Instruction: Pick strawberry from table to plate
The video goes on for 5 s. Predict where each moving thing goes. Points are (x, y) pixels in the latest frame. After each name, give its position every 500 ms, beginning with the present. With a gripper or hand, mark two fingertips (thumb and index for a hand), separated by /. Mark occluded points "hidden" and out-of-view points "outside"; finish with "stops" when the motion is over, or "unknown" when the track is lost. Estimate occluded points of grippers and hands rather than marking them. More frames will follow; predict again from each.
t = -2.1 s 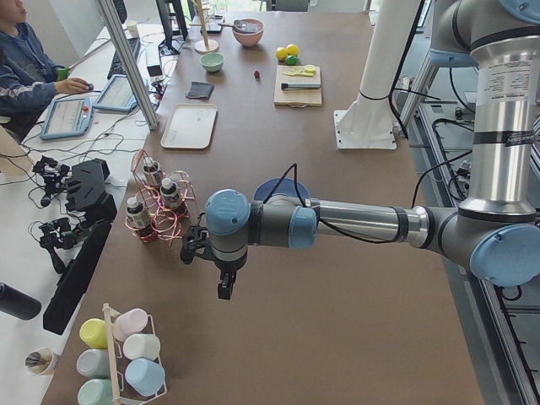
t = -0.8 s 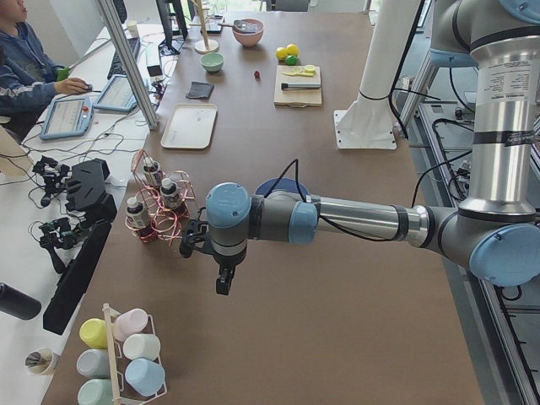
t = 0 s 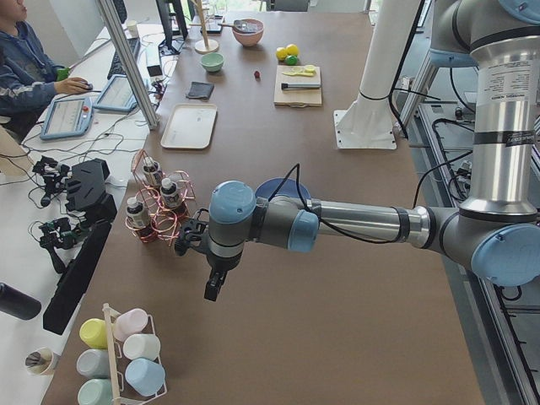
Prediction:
blue plate: (282, 199) (282, 199) (282, 199) (282, 199) (282, 199) (282, 199) (282, 199) (281, 197) (270, 178) (262, 152) (257, 129)
hand on the left: (81, 82)/(89, 84) (77, 79)/(85, 81) (38, 36)/(39, 30) (17, 13)/(16, 4) (16, 13)/(15, 5) (20, 22)/(21, 15) (36, 50)/(40, 47) (46, 85)/(52, 84) outside outside outside
robot's left gripper: (213, 296)/(225, 266) (210, 266)/(225, 239) (230, 249)/(243, 225) (254, 244)/(263, 221) (265, 232)/(272, 211) (265, 226)/(271, 210) (269, 226)/(273, 215) (270, 222)/(270, 221) (260, 201)/(260, 201) (248, 163)/(248, 162) (251, 144)/(251, 143)

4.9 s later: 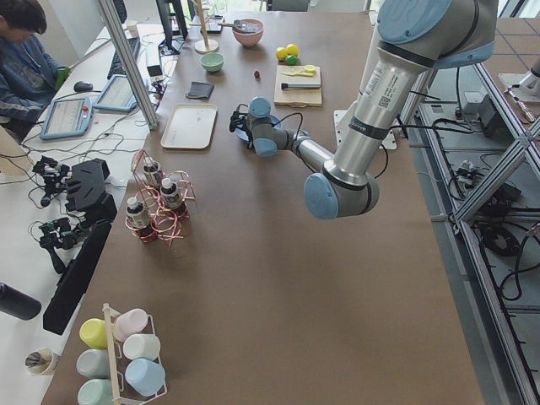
hand on the left: outside outside outside outside outside outside outside (55, 78)/(62, 85) (61, 76)/(69, 76) stops
robot's left gripper: (250, 145)/(251, 145) (251, 139)/(251, 139) (248, 142)/(251, 134) (234, 157)/(241, 139) (210, 200)/(223, 181) (197, 252)/(216, 229) (213, 277)/(231, 251) (216, 279)/(234, 253) (217, 280)/(234, 253) (220, 282)/(237, 255) (221, 283)/(238, 256)
robot's right gripper: (270, 12)/(269, 5) (270, 13)/(269, 6) (267, 16)/(267, 9) (259, 27)/(261, 20) (253, 39)/(256, 32) (251, 53)/(255, 46) (253, 63)/(255, 55) (256, 74)/(257, 65) (257, 77)/(258, 69) (257, 79)/(258, 70) (255, 80)/(256, 74)

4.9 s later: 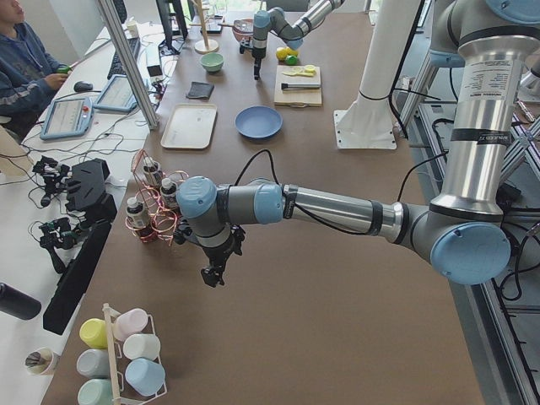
robot's left gripper: (221, 283)/(238, 256) (222, 283)/(238, 256) (225, 285)/(241, 258) (226, 286)/(242, 259) (227, 286)/(242, 258) (227, 286)/(243, 259) (227, 287)/(243, 259) (227, 287)/(243, 260) (227, 287)/(243, 260) (229, 291)/(244, 263) (232, 301)/(246, 272)
robot's right gripper: (255, 80)/(256, 73) (256, 77)/(257, 74) (251, 78)/(253, 76) (250, 95)/(253, 93) (252, 117)/(256, 114) (257, 124)/(261, 121) (257, 125)/(261, 122) (256, 125)/(263, 121) (246, 116)/(257, 109) (238, 89)/(247, 80) (243, 57)/(247, 47)

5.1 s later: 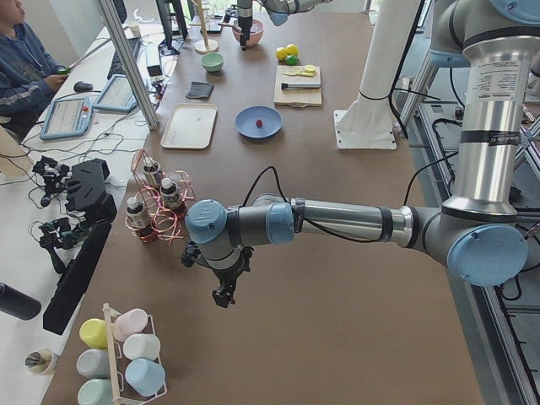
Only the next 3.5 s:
green-handled reacher tool: (93, 51) (93, 51) (93, 51) (91, 49) (87, 46) (83, 42) (80, 45) (78, 44)
hand on the left: (61, 75)/(69, 76) (61, 75)/(69, 76) (61, 74)/(69, 75) (60, 75)/(68, 76) (58, 77)/(66, 78) (55, 79)/(64, 79) (52, 81)/(60, 82) (50, 84)/(58, 85)
robot's right gripper: (244, 52)/(247, 42) (257, 21)/(256, 12) (264, 9)/(262, 1) (267, 8)/(265, 0) stops

